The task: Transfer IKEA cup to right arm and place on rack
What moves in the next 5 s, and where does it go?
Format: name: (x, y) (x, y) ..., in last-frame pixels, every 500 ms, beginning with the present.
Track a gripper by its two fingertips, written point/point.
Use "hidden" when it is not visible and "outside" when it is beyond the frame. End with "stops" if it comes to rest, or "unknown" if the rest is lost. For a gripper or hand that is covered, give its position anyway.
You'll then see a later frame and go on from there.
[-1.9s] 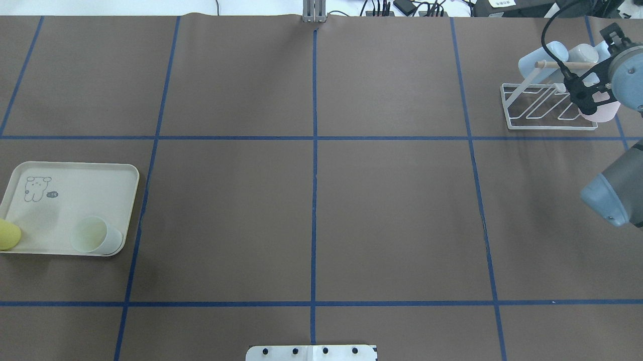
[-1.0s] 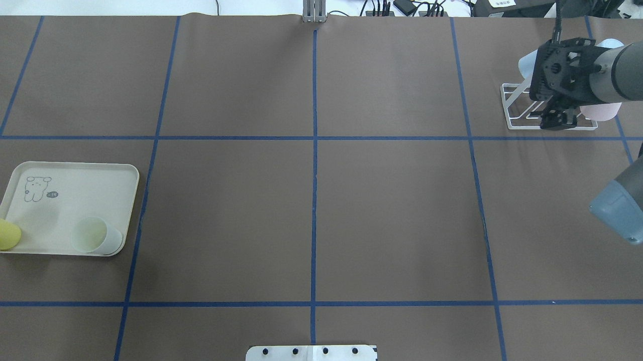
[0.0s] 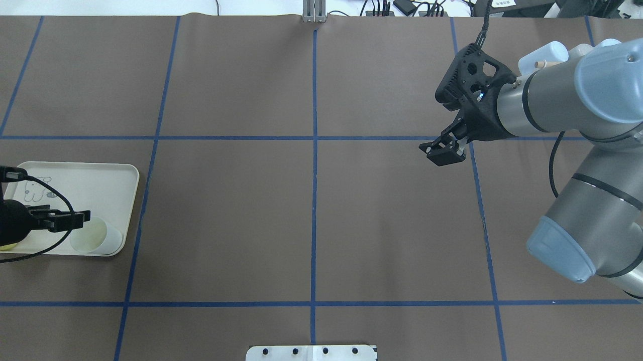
white cup: (97, 237) (98, 236) (101, 230) (116, 218) (147, 198) (210, 183) (273, 172) (281, 178) (286, 189) (287, 193) (288, 196)
robot's left gripper: (67, 207)/(101, 213) (86, 222)/(112, 225) (100, 223)/(101, 224) (96, 212)/(97, 212) (127, 194)/(128, 194) (201, 171)/(202, 170) (253, 170)/(254, 170) (264, 175)/(265, 175) (270, 189)/(271, 189) (273, 196)/(274, 196) (273, 196)/(274, 196)
robot's right gripper: (423, 148)/(444, 109) (423, 149)/(444, 110) (422, 149)/(443, 110) (417, 153)/(437, 114) (383, 170)/(400, 130) (353, 190)/(365, 150) (316, 212)/(327, 168) (295, 227)/(308, 181) (293, 229)/(306, 182) (292, 229)/(305, 182) (290, 227)/(301, 185)

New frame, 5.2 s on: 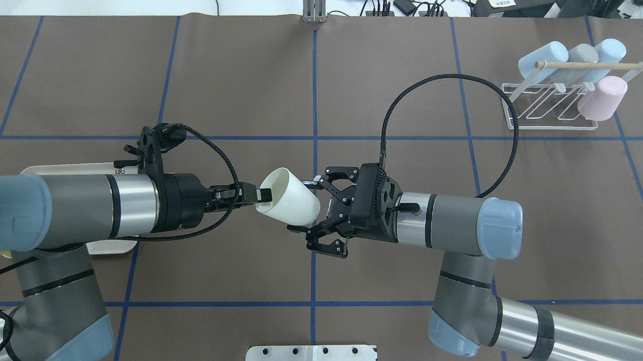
white cup: (288, 198) (300, 182) (311, 167) (377, 124) (443, 81) (536, 54) (605, 46) (605, 56) (602, 63) (598, 71) (593, 80)
robot's left gripper: (273, 196)/(274, 196) (259, 194)/(279, 189) (214, 179)/(245, 177) (120, 158)/(155, 172) (27, 130)/(61, 155) (1, 127)/(35, 154) (3, 127)/(37, 152) stops
robot's right gripper: (289, 225)/(299, 187) (289, 222)/(298, 188) (309, 196)/(320, 165) (351, 146)/(363, 117) (430, 105)/(436, 70) (564, 60)/(560, 23) outside/(631, 16) (642, 55)/(627, 28) (636, 64)/(622, 38) (633, 74)/(619, 49) (626, 83)/(612, 59)

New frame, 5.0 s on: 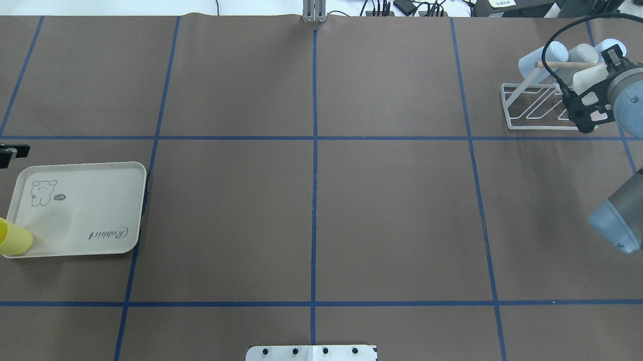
white cup: (593, 80) (584, 87) (577, 92) (575, 94) (577, 94) hidden (577, 94) stops
robot's left gripper: (5, 126)/(39, 151) (5, 127)/(39, 151) (5, 127)/(39, 151) (5, 128)/(39, 152) (3, 137)/(34, 161) outside/(9, 183) outside outside outside/(8, 225) outside/(15, 225) (9, 218)/(9, 218)
robot's right gripper: (626, 83)/(612, 59) (625, 88)/(609, 65) (622, 93)/(603, 67) (614, 88)/(592, 55) (565, 92)/(558, 52) (503, 114)/(520, 73) (453, 138)/(475, 103) (430, 149)/(451, 115) stops

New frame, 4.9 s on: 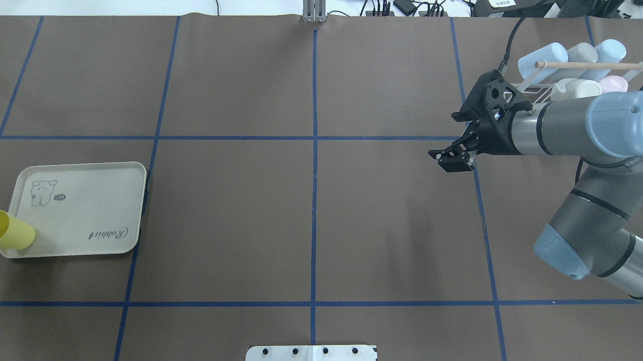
yellow cup: (13, 231) (19, 228) (53, 211) (87, 194) (131, 179) (200, 170) (251, 172) (267, 184) (269, 188) stops
robot's left gripper: (7, 217)/(11, 219) (9, 218)/(10, 218) (14, 207)/(14, 207) (46, 182)/(46, 182) (122, 169)/(122, 169) (183, 160)/(183, 159) (233, 163)/(233, 163) (248, 176)/(248, 176) (250, 181)/(251, 181) stops
robot's right gripper: (431, 153)/(452, 119) (430, 153)/(450, 119) (417, 163)/(436, 128) (372, 191)/(386, 153) (311, 214)/(326, 173) (285, 227)/(302, 185) (281, 227)/(298, 184) (277, 226)/(294, 184) (275, 226)/(292, 183) stops

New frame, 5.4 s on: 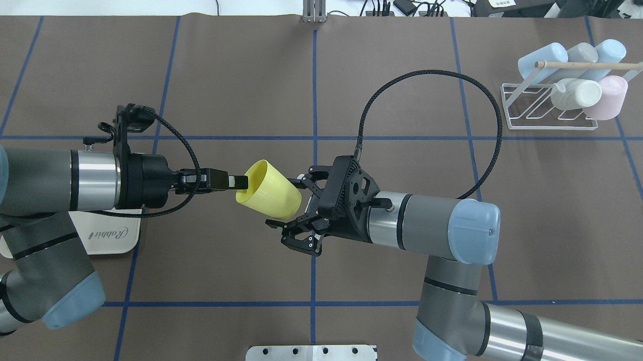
yellow cup: (269, 191) (271, 192) (282, 181) (332, 141) (406, 105) (483, 89) (531, 90) (566, 91) (561, 88) stops
robot's left gripper: (250, 183)/(251, 183) (247, 184)/(254, 183) (220, 172)/(242, 168) (148, 154)/(178, 159) (22, 132)/(55, 152) outside/(17, 153) stops
robot's right gripper: (269, 223)/(286, 183) (271, 219)/(284, 188) (279, 211)/(293, 181) (328, 167)/(342, 140) (430, 120)/(437, 89) (554, 97)/(548, 65) (617, 91)/(604, 62) (610, 85)/(597, 58) (600, 82)/(587, 55) stops

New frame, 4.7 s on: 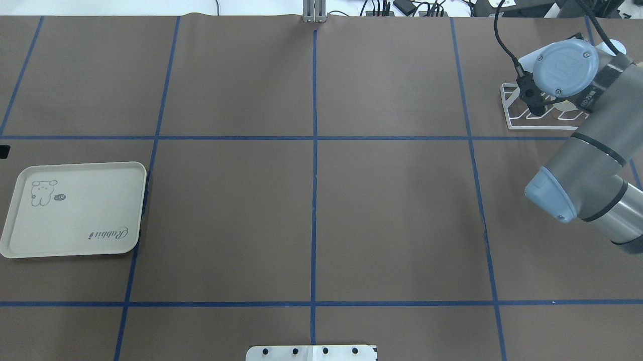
yellow cup: (560, 89) (557, 90) (552, 94) (550, 99) stops
robot's left gripper: outside/(18, 151) outside/(19, 151) outside/(18, 151) outside/(18, 151) outside/(18, 151) outside/(18, 151) outside/(16, 152) outside outside outside outside
robot's right gripper: (602, 84)/(589, 58) (602, 86)/(589, 60) (598, 91)/(585, 65) (590, 97)/(576, 71) (589, 103)/(570, 67) (581, 84)/(566, 46) (630, 69)/(632, 24) outside outside outside outside

